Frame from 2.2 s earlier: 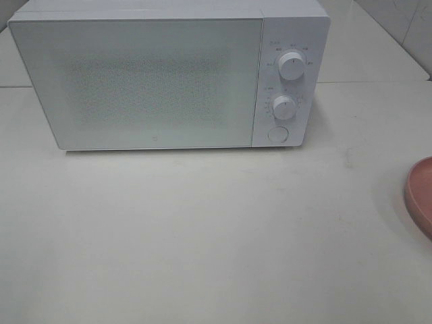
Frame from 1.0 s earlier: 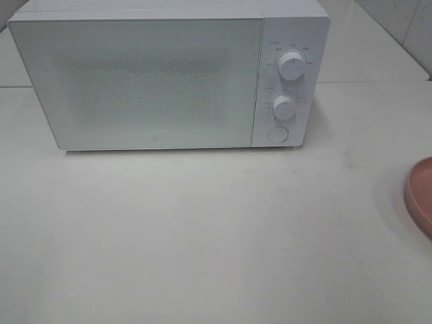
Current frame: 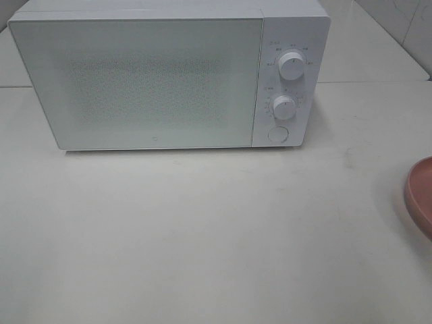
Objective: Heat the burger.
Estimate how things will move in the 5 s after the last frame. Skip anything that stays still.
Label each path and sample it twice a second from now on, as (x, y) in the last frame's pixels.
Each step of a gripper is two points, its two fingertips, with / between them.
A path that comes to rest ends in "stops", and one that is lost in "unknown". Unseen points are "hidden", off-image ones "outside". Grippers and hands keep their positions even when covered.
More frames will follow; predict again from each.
black robot gripper: outside (431, 111)/(431, 111) (394, 112)/(403, 112) (327, 135)/(339, 136) (300, 150)/(310, 153) (306, 148)/(312, 153) (317, 141)/(320, 149) (319, 145)/(319, 155) (313, 147)/(313, 156) (307, 149)/(308, 158) (286, 145)/(286, 153)

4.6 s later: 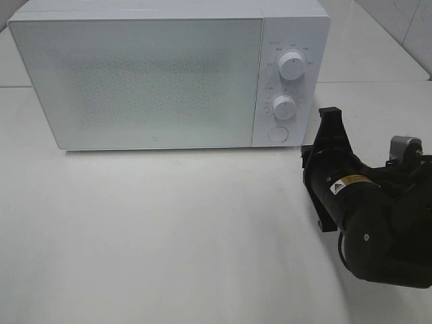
white microwave door: (145, 85) (145, 85) (145, 85) (145, 85) (145, 85) (145, 85) (138, 97) (126, 117) (104, 140) (99, 145) (99, 145)
black robot gripper: (306, 149)/(306, 158) (281, 144)/(281, 152) (276, 140)/(276, 147) (274, 136)/(275, 142) (278, 133)/(279, 139) (275, 133)/(276, 139) (274, 133)/(275, 139) (274, 132)/(274, 139) (273, 132)/(274, 138) (276, 132)/(276, 138) (280, 138)/(281, 144)

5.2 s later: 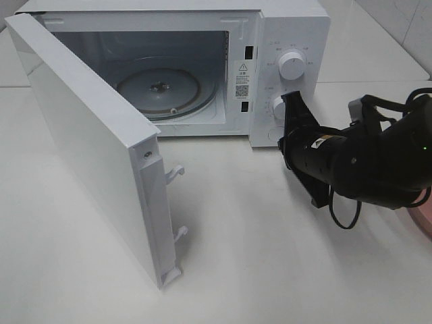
black robot gripper: (281, 141)/(283, 148) (308, 148)/(310, 155) (346, 174)/(355, 178) (368, 188)/(389, 183) (385, 197)/(411, 186) (391, 209)/(416, 195) (385, 224)/(415, 208) (389, 224)/(418, 208) (410, 221)/(419, 213) stops

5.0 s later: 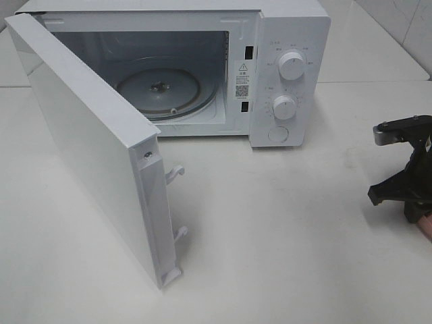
pink plate: (431, 201) hidden hidden hidden (431, 192) (431, 186) (431, 175) (431, 165) (431, 162) (425, 160) (390, 156)
burger: hidden hidden hidden hidden hidden hidden hidden hidden hidden (426, 116) (385, 109)
black robot gripper: (411, 222)/(421, 214) (425, 227)/(431, 219) (427, 226)/(431, 218) (429, 223)/(431, 215) (431, 221)/(431, 212) (431, 216)/(431, 207) (431, 211)/(431, 202) (431, 206)/(431, 196) (431, 204)/(431, 194) (431, 203)/(431, 192) (423, 197)/(427, 186)

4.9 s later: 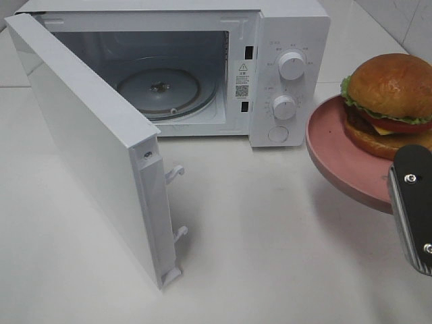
pink plate: (396, 153) (364, 165) (325, 180) (304, 183) (282, 177) (260, 156) (240, 138) (226, 132) (213, 130) (197, 134) (182, 133)
burger: (393, 107) (353, 117) (308, 130) (285, 136) (263, 132) (245, 114) (228, 98) (216, 93) (203, 92) (189, 100) (175, 103)
black robot gripper: (427, 195)/(430, 184) (410, 205)/(413, 194) (388, 217)/(391, 207) (366, 217)/(370, 206) (343, 206)/(346, 196) (317, 182)/(320, 172) (293, 161)/(296, 151) (274, 153)/(277, 144) (259, 153)/(262, 143) (236, 156)/(239, 147) (215, 153)/(217, 145)

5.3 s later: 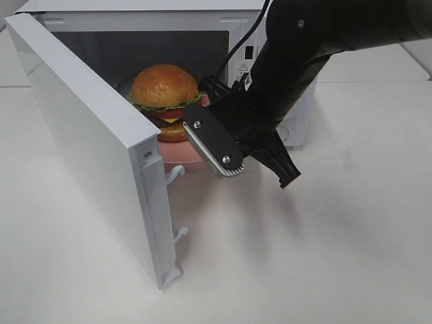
pink plate: (173, 130) (162, 116) (156, 105) (155, 95) (154, 93) (153, 91) (149, 89) (151, 87) stops
burger: (167, 103) (154, 92) (148, 83) (150, 72) (149, 71) (148, 69) (144, 65) (146, 63) stops
black robot gripper: (204, 147)/(206, 140) (189, 133)/(191, 126) (181, 122)/(183, 115) (178, 111)/(180, 104) (175, 110)/(177, 103) (172, 108)/(174, 102) (168, 105)/(170, 99) (169, 104)/(171, 97) (169, 104)/(170, 94) (168, 106)/(168, 89) (167, 111)/(165, 84)

